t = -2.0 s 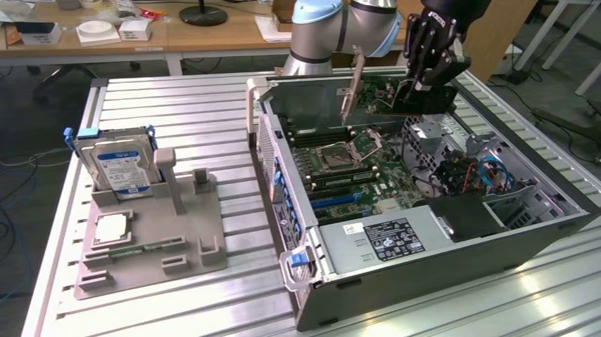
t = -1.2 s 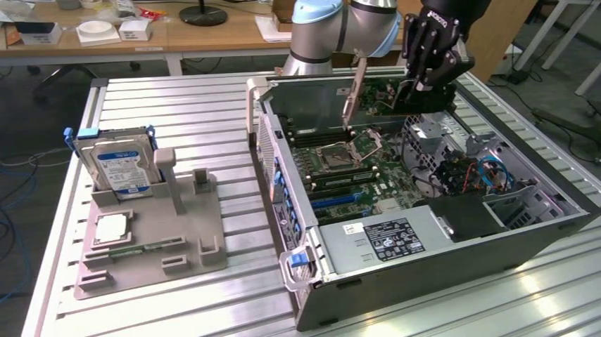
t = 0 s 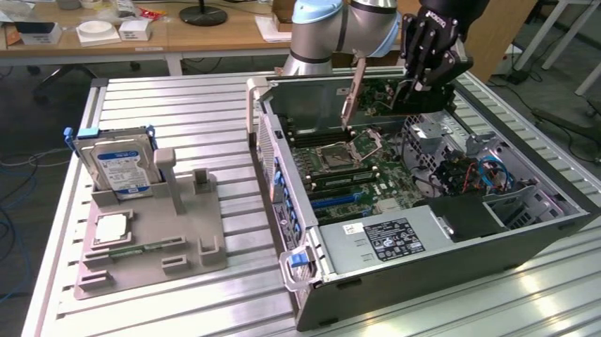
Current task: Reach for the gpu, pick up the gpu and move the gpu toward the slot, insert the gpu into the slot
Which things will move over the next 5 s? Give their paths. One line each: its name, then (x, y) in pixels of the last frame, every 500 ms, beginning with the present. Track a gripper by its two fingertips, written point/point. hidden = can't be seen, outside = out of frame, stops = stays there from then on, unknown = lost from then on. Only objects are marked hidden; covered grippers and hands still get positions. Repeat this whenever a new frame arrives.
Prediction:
graphics card: (398, 95) (396, 96) (394, 98) (390, 102) (387, 107) (383, 111) (380, 115) (379, 118) (376, 121) (371, 124) (367, 127)
gripper: (405, 97)/(410, 104) (403, 97)/(408, 104) (401, 100)/(406, 106) (399, 103)/(404, 109) (391, 107)/(396, 114) (389, 111)/(394, 118) (386, 115)/(391, 121) (385, 118)/(390, 125) (382, 120)/(387, 127) (377, 124)/(381, 131) (374, 127)/(378, 134)

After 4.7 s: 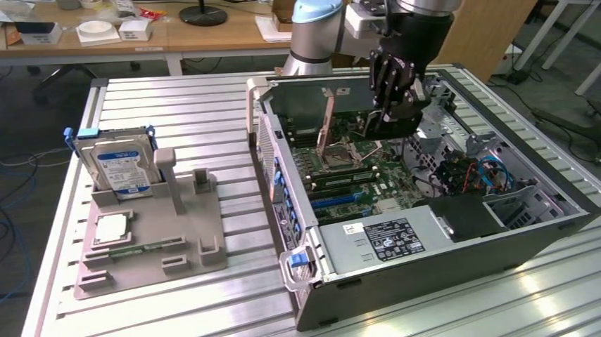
graphics card: (369, 125) (365, 129) (362, 132) (358, 135) (355, 138) (352, 141) (350, 144) (349, 147) (349, 149) (348, 152) (349, 155)
gripper: (376, 125)/(380, 132) (372, 128)/(376, 135) (369, 131)/(373, 138) (364, 134)/(368, 141) (360, 137)/(364, 144) (356, 140)/(360, 148) (355, 143)/(359, 150) (354, 146)/(358, 153) (354, 149)/(358, 156) (354, 151)/(358, 159) (354, 154)/(358, 161)

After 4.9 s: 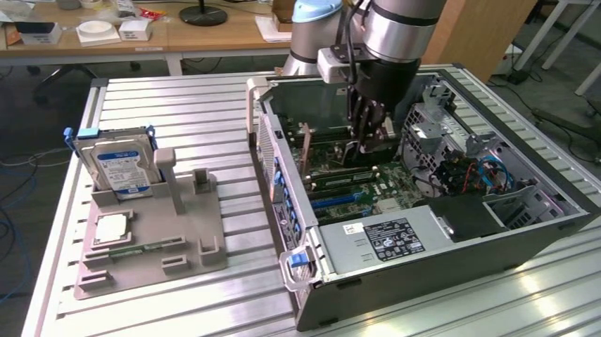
graphics card: (348, 154) (349, 156) (349, 159) (348, 161) (347, 162) (346, 164) (345, 165) (344, 167) (343, 168) (342, 171) (341, 173)
gripper: (354, 153)/(358, 161) (354, 156)/(358, 163) (354, 158)/(358, 165) (354, 160)/(357, 167) (353, 161)/(356, 169) (351, 163)/(354, 170) (350, 165)/(354, 172) (350, 167)/(353, 174) (349, 168)/(352, 176) stops

